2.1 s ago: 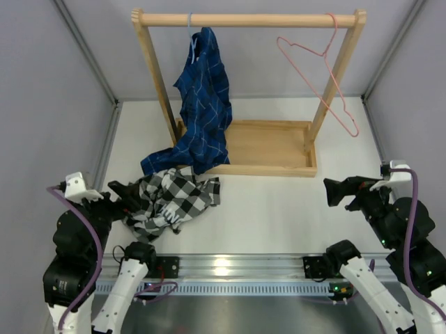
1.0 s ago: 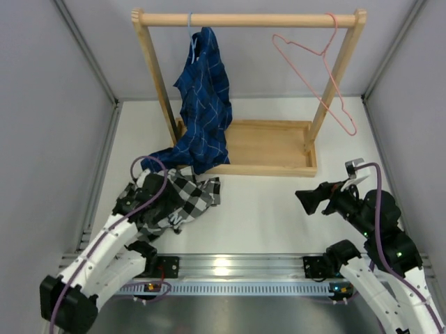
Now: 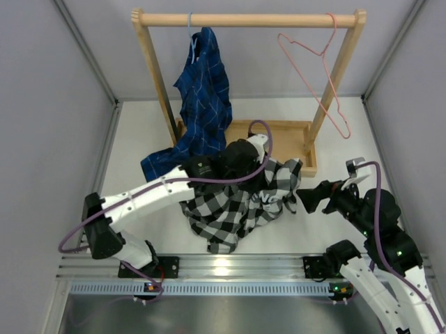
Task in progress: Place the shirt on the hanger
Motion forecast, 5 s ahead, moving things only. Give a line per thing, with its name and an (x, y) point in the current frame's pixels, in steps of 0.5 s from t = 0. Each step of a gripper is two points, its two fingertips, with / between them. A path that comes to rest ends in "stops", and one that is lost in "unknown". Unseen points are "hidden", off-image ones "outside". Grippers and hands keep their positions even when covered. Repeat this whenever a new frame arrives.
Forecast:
black and white checkered shirt: (240, 202) (252, 211) (251, 211) (242, 214) (220, 220) (218, 225) (219, 223) (220, 218) (226, 214) (233, 219) (233, 219)
robot's left gripper: (265, 185)/(266, 185) (212, 176)/(238, 181) (202, 214)/(226, 218) (210, 212)/(210, 212) (173, 201)/(182, 199) (161, 200)/(186, 196) (166, 202)/(191, 199) (168, 195)/(193, 192) (180, 194)/(204, 192) (193, 197)/(216, 195) (200, 201)/(224, 202)
robot's right gripper: (298, 189)/(320, 183) (295, 190)/(317, 182) (279, 187)/(301, 187) (257, 197)/(257, 197) (225, 257)/(239, 244) (248, 199)/(269, 197) (255, 222)/(255, 221) (263, 153)/(264, 153) (267, 230)/(273, 221) (271, 208)/(286, 201) (277, 205)/(295, 203)

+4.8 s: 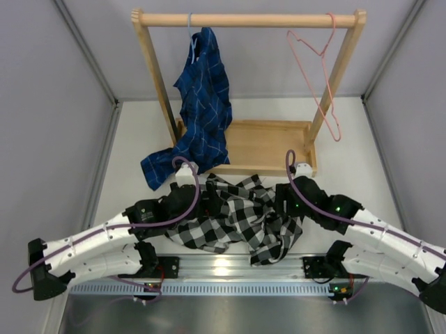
black and white checkered shirt: (233, 219) (233, 219) (233, 219) (233, 219) (231, 215) (217, 201) (216, 209) (215, 209) (227, 203) (234, 208) (234, 210)
robot's left gripper: (198, 201)/(222, 201) (202, 202)/(225, 203) (242, 206)/(265, 215) (260, 218)/(265, 221) (245, 183)/(245, 183) (219, 151)/(219, 151) (221, 166)/(221, 166) (223, 167)/(224, 167) (217, 169)/(217, 169) (231, 195)/(233, 195) (233, 184)/(247, 190)
robot's right gripper: (274, 206)/(292, 203) (283, 210)/(288, 209) (283, 205)/(290, 203) (284, 204)/(291, 203) (294, 196)/(294, 196) (288, 191)/(302, 190) (264, 203)/(272, 197) (241, 214)/(250, 206) (259, 172)/(260, 171) (286, 183)/(286, 183) (290, 180)/(290, 179)

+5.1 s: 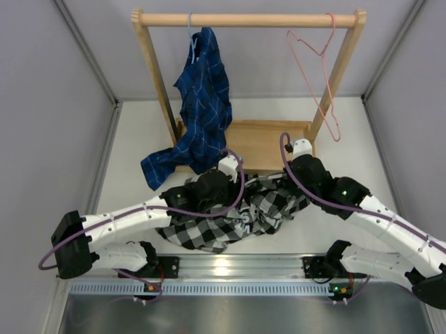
pink wire hanger: (319, 75) (319, 75) (319, 75) (319, 75) (319, 75) (319, 75) (319, 75) (318, 75) (318, 75) (312, 79) (300, 141)
robot's left gripper: (235, 187)/(246, 192) (236, 197)/(242, 200) (232, 190)/(242, 195) (233, 193)/(237, 195) (237, 192)/(238, 192) (227, 183)/(227, 183) (230, 192)/(230, 192) (231, 194)/(231, 194) (230, 194)/(230, 194) (226, 190)/(226, 190) (220, 178)/(220, 178)
robot's right gripper: (290, 179)/(290, 179) (292, 178)/(292, 178) (290, 179)/(291, 179) (290, 179)/(291, 179) (282, 180)/(292, 176) (312, 114)/(338, 105) (318, 98)/(342, 94) (318, 106)/(321, 105) (319, 100)/(319, 100) (314, 92)/(315, 92) (306, 169)/(307, 169)

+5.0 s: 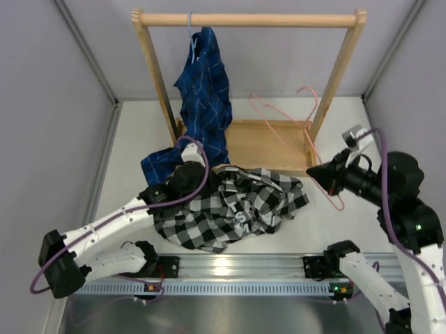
black and white checkered shirt: (230, 207) (229, 205) (228, 207) (227, 210) (225, 205) (224, 202) (225, 201) (225, 206) (224, 207) (222, 209) (220, 211)
pink wire hanger: (300, 142) (292, 193) (286, 198) (272, 202) (269, 195) (266, 191) (270, 189) (269, 191) (267, 196) (266, 200) (260, 196)
robot's left gripper: (220, 178)/(220, 178) (226, 168)/(226, 168) (235, 168)/(235, 168) (259, 192)/(259, 192) (262, 204)/(262, 204) (254, 190)/(261, 196) (222, 142)/(245, 170) (253, 147)/(254, 177) (259, 175)/(251, 200) (258, 187)/(255, 193) (247, 193)/(246, 193)
robot's right gripper: (306, 169)/(307, 169) (303, 216)/(303, 215) (295, 217)/(295, 217) (281, 224)/(281, 224) (278, 213)/(278, 213) (272, 209)/(272, 209) (277, 205)/(277, 204) (275, 209)/(276, 209) (275, 214)/(275, 214) (274, 218)/(274, 218) (278, 219)/(280, 196)

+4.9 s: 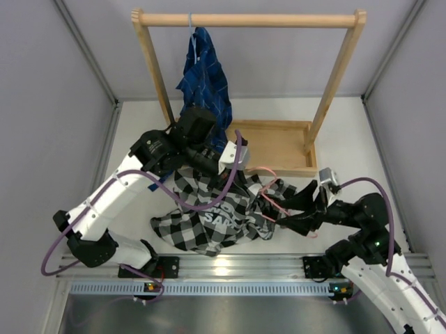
black and white checkered shirt: (220, 212) (220, 209) (220, 209) (220, 209) (220, 209) (224, 208) (230, 204) (225, 197) (240, 189) (247, 206) (254, 221)
pink wire hanger: (266, 202) (244, 177) (241, 171) (244, 169) (244, 170) (233, 180) (232, 182) (236, 164) (255, 150) (266, 178) (276, 202)
robot's left gripper: (250, 194)/(250, 195) (231, 174)/(231, 175) (231, 172)/(231, 173) (233, 171)/(233, 171) (235, 171)/(235, 172) (220, 186)/(221, 187) (219, 192)/(220, 192) (219, 171)/(220, 172) (244, 154)/(244, 155) (250, 177)/(250, 178) (262, 205)/(262, 206)
robot's right gripper: (276, 220)/(276, 205) (289, 199)/(300, 190) (272, 193)/(277, 194) (268, 196)/(271, 198) (268, 196)/(268, 196) (287, 167)/(287, 167) (285, 146)/(286, 146) (274, 168)/(274, 168) (260, 186)/(263, 185) (310, 204)/(318, 185) (276, 198)/(278, 180)

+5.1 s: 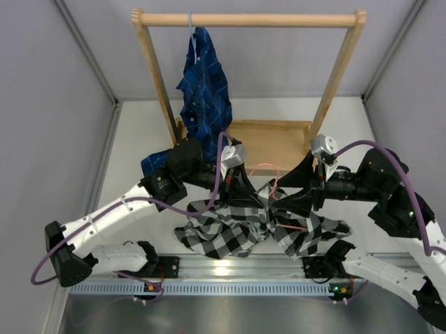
black and white checkered shirt: (256, 224) (259, 223) (263, 215) (266, 207) (263, 202) (265, 203) (268, 215) (268, 217) (265, 219) (268, 220) (265, 224)
pink wire hanger: (279, 208) (289, 208) (301, 194) (304, 183) (299, 180) (302, 180) (299, 196) (298, 198) (297, 192) (298, 197) (289, 214)
robot's left gripper: (264, 204)/(264, 205) (267, 204)/(265, 212) (189, 159)/(204, 184) (211, 180)/(215, 182) (194, 172)/(194, 172) (193, 168)/(214, 178) (270, 168)/(269, 199) (272, 194)/(264, 217) (273, 195)/(269, 213) (271, 197)/(271, 198) (262, 209)/(262, 211)
robot's right gripper: (271, 203)/(272, 186) (264, 190)/(264, 190) (293, 165)/(293, 164) (289, 152)/(290, 152) (305, 152)/(305, 152) (305, 154)/(305, 153) (296, 178)/(296, 177) (294, 178)/(294, 178) (296, 169)/(296, 169) (295, 175)/(295, 174) (320, 221)/(326, 198)

